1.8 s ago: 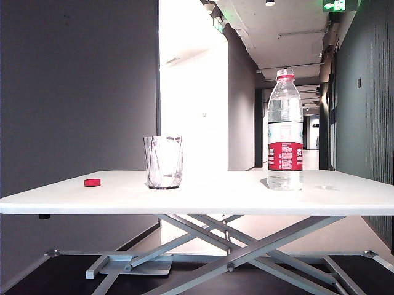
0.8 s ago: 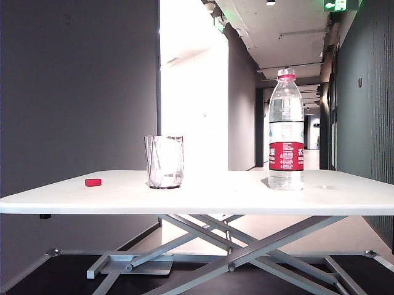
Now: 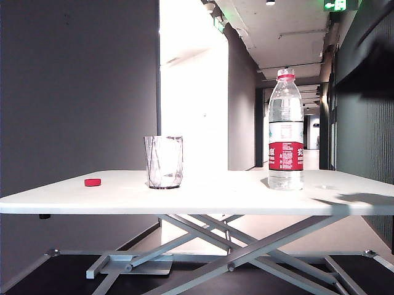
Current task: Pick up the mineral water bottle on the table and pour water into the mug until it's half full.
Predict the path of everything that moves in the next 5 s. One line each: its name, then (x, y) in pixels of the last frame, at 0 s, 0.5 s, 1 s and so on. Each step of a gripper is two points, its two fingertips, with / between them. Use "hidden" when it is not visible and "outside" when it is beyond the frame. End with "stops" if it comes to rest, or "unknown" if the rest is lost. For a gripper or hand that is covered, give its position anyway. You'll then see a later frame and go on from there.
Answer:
clear water bottle with red and white label: (286, 131) (286, 131) (286, 131) (286, 131) (287, 131) (287, 131) (287, 131) (287, 131) (286, 130) (280, 117) (252, 124)
robot's right gripper: (334, 93)/(363, 97) (307, 131)/(337, 127) (288, 140)/(314, 136) (276, 146)/(298, 145) (271, 139)/(292, 138) (271, 139)/(292, 140) (271, 146)/(292, 149) (275, 146)/(287, 147) (275, 145)/(283, 146) (269, 126)/(277, 128) (240, 141)/(250, 140)

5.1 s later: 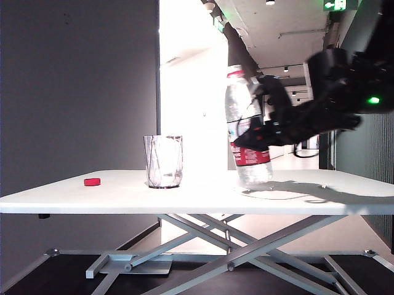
clear water bottle with red and white label: (246, 126) (230, 128) (228, 132) (230, 131) (231, 133) (229, 128) (231, 127) (235, 126) (235, 122) (236, 122) (230, 118)
robot's right gripper: (236, 142)/(246, 140) (221, 148)/(231, 141) (230, 150)/(239, 140) (234, 148)/(241, 136) (237, 148)/(241, 134) (234, 140)/(238, 127) (240, 140)/(241, 126) (245, 137)/(245, 122) (245, 132)/(245, 117) stops

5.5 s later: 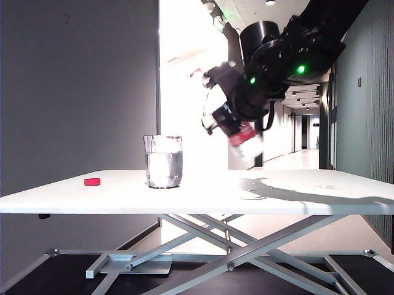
clear water bottle with red and white label: (224, 114) (229, 104) (273, 105) (269, 128) (267, 130) stops
robot's right gripper: (224, 129)/(235, 121) (224, 121)/(235, 120) (263, 120)/(273, 122) (257, 140)/(266, 142) (256, 147)/(265, 148) (249, 149)/(265, 151) (249, 147)/(266, 150) (272, 134)/(283, 140) (300, 127)/(303, 130) (358, 103)/(359, 103) (379, 102)/(380, 102)

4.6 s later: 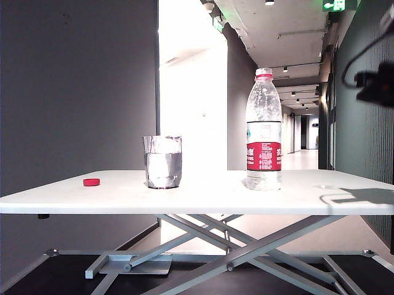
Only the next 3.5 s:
robot's right gripper: (363, 97)/(363, 97) (386, 94)/(387, 94) outside outside outside outside outside outside

